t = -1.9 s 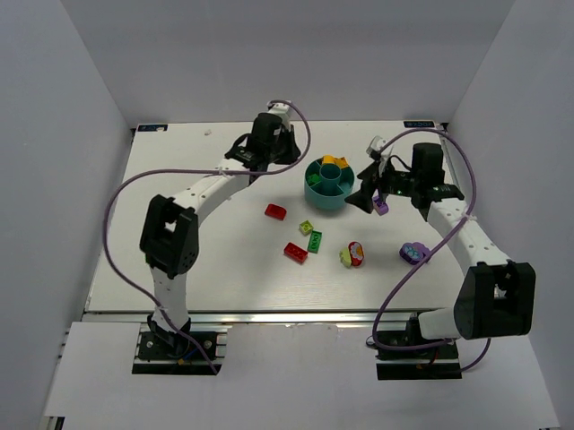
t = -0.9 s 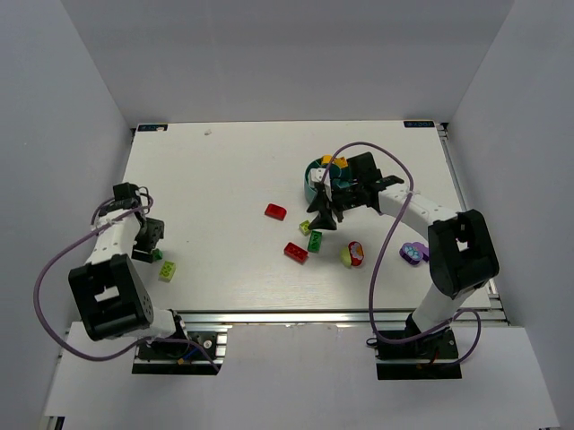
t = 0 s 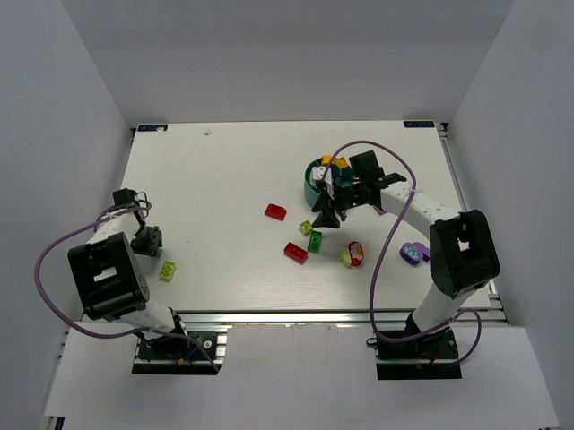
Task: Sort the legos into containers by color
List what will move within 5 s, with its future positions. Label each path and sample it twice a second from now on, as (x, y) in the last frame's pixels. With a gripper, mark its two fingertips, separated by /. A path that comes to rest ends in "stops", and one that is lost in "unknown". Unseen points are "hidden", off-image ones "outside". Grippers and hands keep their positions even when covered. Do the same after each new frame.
small dark green brick: (156, 252) (182, 214) (264, 163) (306, 159) (312, 163) (314, 169) stops
robot's left gripper: (157, 255)/(158, 248) (184, 217)/(187, 211) (268, 167)/(273, 164) (306, 164)/(311, 163) (311, 167)/(316, 166) (307, 166)/(318, 165) (302, 162)/(302, 162) (242, 191)/(256, 184) (231, 203)/(245, 195) (225, 206)/(238, 198) (223, 210)/(236, 202)
robot's right gripper: (311, 225)/(312, 211) (329, 186)/(329, 186) (342, 168)/(342, 168) (346, 173)/(346, 173) (347, 174)/(347, 174) (346, 175)/(346, 175) (331, 216)/(333, 196) (307, 241)/(316, 221) (308, 231)/(327, 221) (310, 237)/(325, 234) (304, 240)/(321, 238)

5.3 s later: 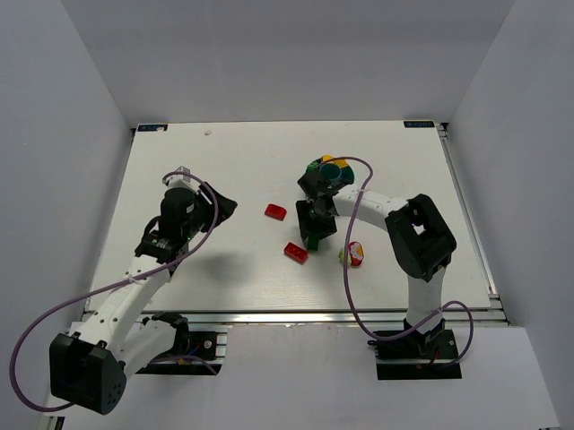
long dark green brick: (313, 241) (315, 242) (312, 216) (309, 190) (306, 163) (307, 165) (308, 169) (309, 171) (310, 175) stops
robot's left gripper: (220, 211)/(234, 202) (218, 212)/(232, 203) (218, 202)/(233, 194) (219, 195)/(233, 187) (223, 196)/(237, 188) (221, 195)/(235, 186) (220, 194)/(234, 185) (219, 193)/(233, 184) (219, 191)/(219, 191) (193, 226)/(198, 221) (197, 232)/(213, 214)
robot's right gripper: (304, 239)/(320, 237) (310, 239)/(319, 237) (307, 210)/(315, 205) (303, 165)/(308, 157) (301, 159)/(308, 152) (302, 163)/(310, 156) (304, 164)/(311, 158) (303, 166)/(314, 156) (311, 161)/(311, 161) (341, 192)/(353, 172) (383, 198)/(401, 189)

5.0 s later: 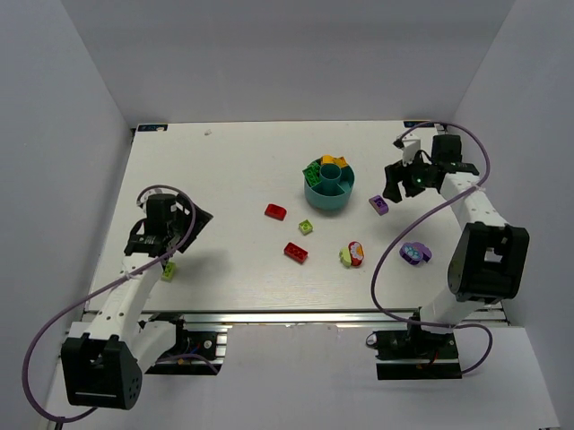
small purple brick: (379, 205) (379, 205) (379, 205) (379, 205) (379, 205) (365, 186) (351, 168) (345, 165) (345, 174) (345, 183) (345, 183)
robot's left gripper: (195, 234)/(210, 216) (204, 224)/(219, 207) (205, 221)/(220, 204) (207, 223)/(221, 206) (205, 226)/(220, 209) (207, 212)/(221, 197) (207, 209)/(221, 195) (207, 213)/(221, 198) (208, 211)/(221, 196) (217, 202)/(219, 199) (221, 210)/(228, 202)
robot's right gripper: (383, 195)/(402, 185) (377, 183)/(393, 176) (368, 197)/(383, 190) (366, 208)/(381, 201) (373, 206)/(381, 202) (373, 183)/(381, 178) (344, 175)/(348, 168) (341, 168)/(345, 161) (339, 176)/(345, 164) (352, 175)/(365, 156) (390, 225)/(407, 208)

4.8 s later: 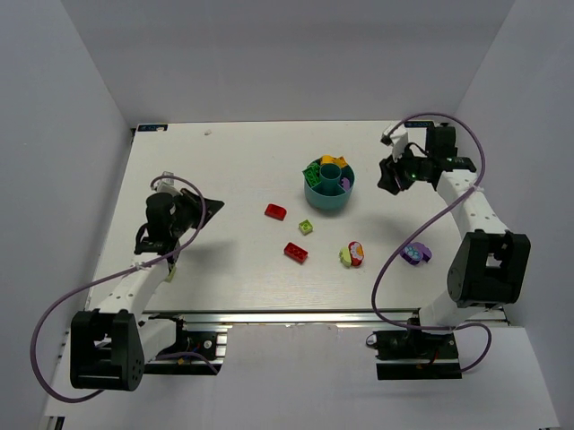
purple piece with blue flower print: (411, 254) (411, 254) (411, 254) (410, 254) (385, 207) (323, 187) (314, 186) (311, 188) (307, 191) (297, 199) (289, 208)
plain rounded purple brick: (422, 252) (422, 252) (422, 252) (422, 253) (397, 204) (330, 184) (320, 181) hidden hidden (299, 198) (296, 204)
robot's left gripper: (221, 203)/(222, 202) (223, 211)/(231, 203) (224, 207)/(231, 199) (226, 206)/(233, 197) (260, 195)/(268, 186) (292, 172)/(301, 169) (303, 184)/(317, 183) (305, 185)/(318, 185) (305, 187)/(314, 187) (293, 194)/(302, 196) (282, 208)/(289, 214)
robot's right gripper: (377, 186)/(387, 176) (400, 243)/(416, 225) (408, 255)/(425, 238) (408, 262)/(421, 249) (383, 208)/(392, 193) (323, 197)/(325, 175) (314, 195)/(317, 174) (308, 198)/(312, 177) (307, 198)/(313, 176) (319, 212)/(323, 185) (318, 221)/(312, 197)

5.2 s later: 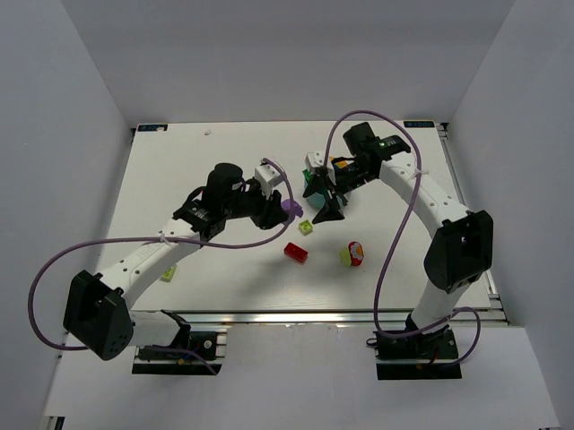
purple piece with blue flower print: (287, 212) (290, 216) (288, 219) (287, 217) (286, 216) (284, 218) (288, 212) (293, 205) (295, 202) (303, 195) (312, 182)
plain rounded purple brick: (294, 209) (297, 212) (294, 214) (293, 212) (293, 211) (327, 184) (335, 176) (341, 170) (345, 181) stops
robot's left gripper: (283, 208)/(290, 216) (287, 210)/(293, 219) (286, 214)/(292, 223) (285, 211)/(291, 221) (284, 211)/(289, 220) (281, 212)/(288, 221) (287, 200)/(296, 206) (288, 196)/(297, 201) (289, 196)/(297, 201) (298, 187)/(306, 192) (303, 177)/(311, 176)
robot's right gripper: (311, 222)/(303, 197) (299, 223)/(291, 201) (296, 219)/(291, 206) (294, 218)/(290, 206) (294, 214)/(291, 204) (324, 189)/(327, 180) (339, 166)/(347, 160) (341, 171)/(348, 166) (335, 175)/(348, 165) (341, 173)/(352, 154) (329, 206)/(335, 178)

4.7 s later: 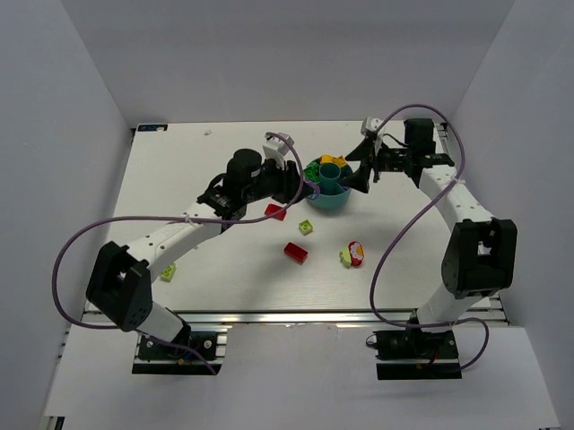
purple piece with blue flower print: (311, 190) (312, 177) (316, 173) (307, 163) (305, 159) (321, 153) (337, 150) (339, 172) (335, 155) stops
robot's left gripper: (304, 185)/(312, 189) (305, 174)/(311, 173) (310, 172)/(315, 170) (303, 162)/(304, 159) (304, 157)/(302, 154) (313, 145)/(316, 142) (332, 156)/(340, 154) (338, 175)/(347, 173) (330, 154)/(335, 151) (333, 153)/(334, 149) (331, 154)/(330, 151)
robot's right gripper: (338, 182)/(344, 159) (327, 200)/(335, 172) (315, 192)/(324, 163) (313, 184)/(322, 154) (307, 181)/(315, 150) (348, 155)/(355, 144) (382, 157)/(382, 157) (366, 173)/(380, 158) (352, 188)/(361, 161) (338, 178)/(346, 149) (329, 177)/(336, 147)

